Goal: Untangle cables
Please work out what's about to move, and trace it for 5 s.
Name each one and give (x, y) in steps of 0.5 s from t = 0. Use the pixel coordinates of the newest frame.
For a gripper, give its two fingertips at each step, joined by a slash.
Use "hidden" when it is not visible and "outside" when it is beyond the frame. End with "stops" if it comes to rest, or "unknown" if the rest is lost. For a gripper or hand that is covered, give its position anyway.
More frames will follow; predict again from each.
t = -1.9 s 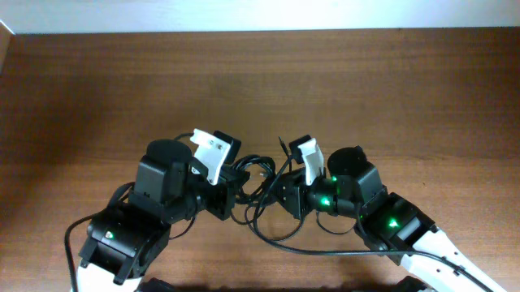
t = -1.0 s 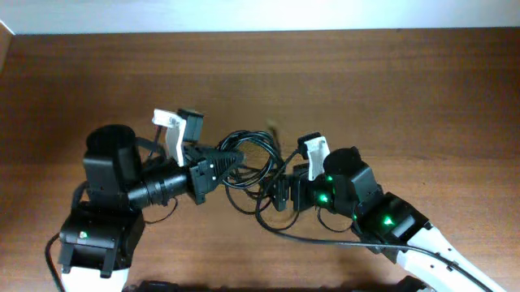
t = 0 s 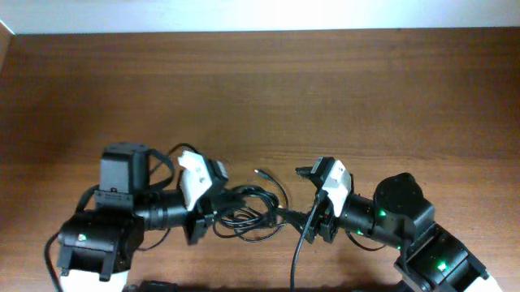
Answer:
long black cable: (252, 208) (255, 208) (257, 208) (257, 210) (255, 210) (258, 213) (245, 210) (232, 207) (249, 217) (248, 216) (246, 214)
thin black cable: (250, 213) (253, 213) (254, 213) (254, 216) (252, 215) (257, 217) (238, 203) (220, 188) (245, 208) (244, 205) (242, 204)
short black cable: (250, 216) (253, 217) (255, 217) (255, 218) (253, 217) (260, 221) (240, 208) (221, 195) (246, 212) stops
robot's left gripper: (240, 197)/(241, 198) (252, 201)/(252, 202) (252, 200)/(253, 204) (227, 166)/(244, 201) (228, 181)/(238, 196) (241, 194)/(247, 202) (232, 192)/(233, 193) (200, 183)/(200, 183) (233, 199)/(234, 199) (237, 191)/(238, 191) (238, 168)/(239, 168)
robot's right gripper: (276, 208)/(295, 173) (270, 222)/(275, 198) (268, 203)/(268, 202) (269, 208)/(269, 208) (267, 208)/(267, 208) (262, 203)/(262, 202) (262, 199)/(262, 199) (263, 228)/(275, 180) (266, 201)/(272, 179) (264, 200)/(264, 200) (275, 223)/(275, 222)

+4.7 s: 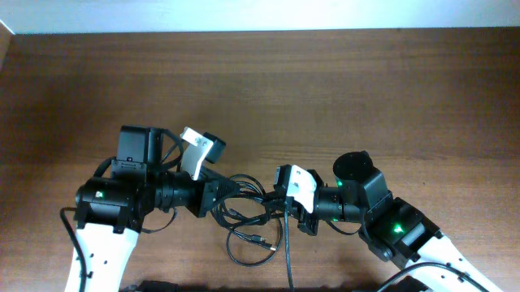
long black cable: (248, 216) (245, 213) (242, 210) (240, 207) (243, 202) (252, 196) (262, 200) (255, 208) (247, 215) (248, 217) (244, 212)
thin black cable: (243, 204) (241, 203) (239, 202) (235, 200) (231, 195) (238, 190) (248, 193) (244, 197) (240, 203) (243, 209) (236, 209)
short black cable: (245, 208) (243, 209) (241, 210) (238, 208) (235, 201) (242, 195) (252, 198) (248, 203) (243, 208) (246, 215) (240, 214)
robot's left gripper: (238, 187)/(238, 187) (218, 153)/(218, 153) (219, 169)/(219, 169) (224, 172)/(225, 172) (193, 182)/(194, 182) (188, 189)/(189, 188) (193, 190)/(194, 190) (186, 189)/(186, 188) (221, 190)/(222, 190) (227, 185)/(228, 186) (185, 179)/(186, 179)
robot's right gripper: (263, 202)/(263, 200) (275, 226)/(275, 226) (265, 230)/(277, 187) (267, 210)/(267, 210) (259, 197)/(259, 196) (302, 150)/(302, 150) (328, 182)/(328, 182) (307, 178)/(331, 205) (282, 218)/(306, 182) (276, 221)/(276, 221) (309, 191)/(317, 185)

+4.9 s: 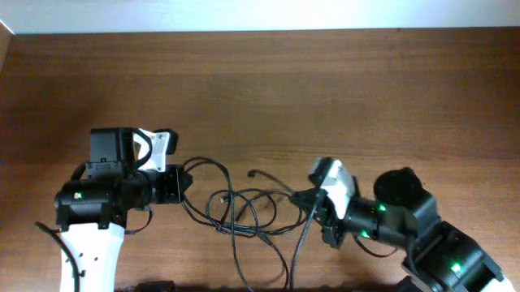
long black cable: (242, 215) (252, 201) (262, 187) (272, 174) (256, 175) (239, 176) (226, 176) (229, 171) (230, 168) (228, 167) (227, 166)
thin black cable: (239, 210) (222, 203) (206, 195) (189, 187) (205, 182) (220, 176) (232, 172) stops
short black cable: (242, 215) (230, 208) (217, 201) (205, 195) (220, 191) (234, 188) (246, 185) (244, 182) (244, 181) (247, 180) (250, 180)
robot's left gripper: (191, 180)/(192, 180) (225, 153)/(225, 153) (221, 146)/(222, 146) (101, 189)/(102, 188) (62, 228)/(62, 227) (155, 145)/(156, 145) (140, 153)/(142, 148) (155, 173)/(160, 166) (166, 167)/(166, 167) (167, 168)/(167, 168) (158, 184)/(179, 155)
robot's right gripper: (290, 198)/(290, 198) (300, 217)/(335, 192) (279, 197)/(279, 197) (405, 175)/(406, 175) (429, 187)/(429, 187) (351, 213)/(351, 213) (276, 218)/(276, 218) (273, 186)/(304, 180) (239, 219)/(264, 197) (229, 207)/(241, 180) (232, 192)/(232, 192)

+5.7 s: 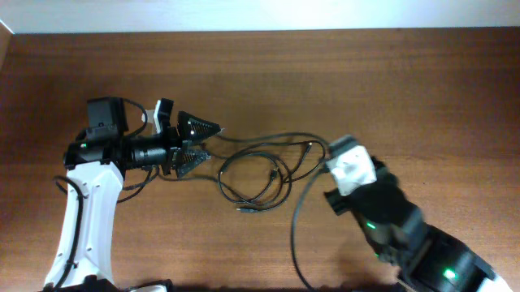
long black cable: (227, 154) (369, 88) (436, 77) (479, 129) (478, 120) hidden hidden (491, 134) (471, 128) (465, 127) (465, 127)
thin black cable: (262, 165) (294, 152) (306, 144) (310, 142) (310, 143) (310, 143) (310, 143) (310, 143) (310, 143) (310, 143) (322, 107)
short black cable: (262, 180) (315, 197) (319, 198) stops
robot's left gripper: (212, 153)/(220, 128) (215, 168)/(242, 168) (260, 149)/(282, 173) (264, 152)/(286, 177) stops
robot's right gripper: (330, 151)/(330, 151) (470, 61)/(470, 61) outside outside outside outside outside outside (483, 108)/(514, 124) (366, 126)/(395, 130) (330, 152)/(340, 150)

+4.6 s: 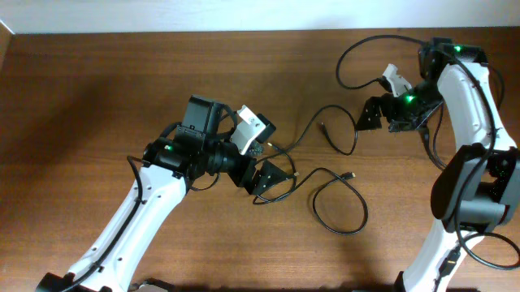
thin black cable: (310, 143) (324, 98) (338, 54) (397, 41) (412, 48) (415, 56) (418, 65) stops
short black cable: (320, 199) (319, 199) (319, 200) (318, 200) (318, 200) (318, 200) (318, 200) (318, 200) (318, 200) (315, 193) (332, 154)
robot's right gripper: (358, 128)/(387, 129) (334, 156)/(335, 156) (357, 60)/(357, 60) outside (463, 4)/(463, 4) (410, 58)/(444, 65) (373, 86)/(404, 90) (333, 153)/(365, 143) (314, 179)/(339, 173) (324, 181)/(333, 175) (339, 169)/(339, 169)

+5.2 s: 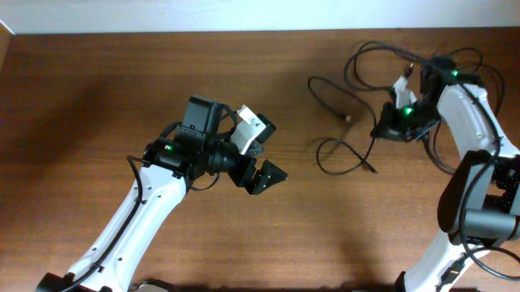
short black cable: (344, 130) (448, 114) hidden hidden hidden hidden hidden hidden hidden hidden hidden
robot's left gripper: (264, 152)/(286, 177) (264, 152)/(286, 177) (264, 152)/(286, 177) (266, 153)/(288, 179) (265, 153)/(287, 178) (265, 153)/(287, 178) (265, 153)/(287, 178) (265, 153)/(287, 178) (265, 153)/(287, 178) (261, 151)/(285, 177) (230, 152)/(261, 185)
robot's right gripper: (371, 137)/(371, 137) (484, 101)/(484, 101) outside outside (409, 98)/(447, 102) (360, 118)/(396, 114) stops

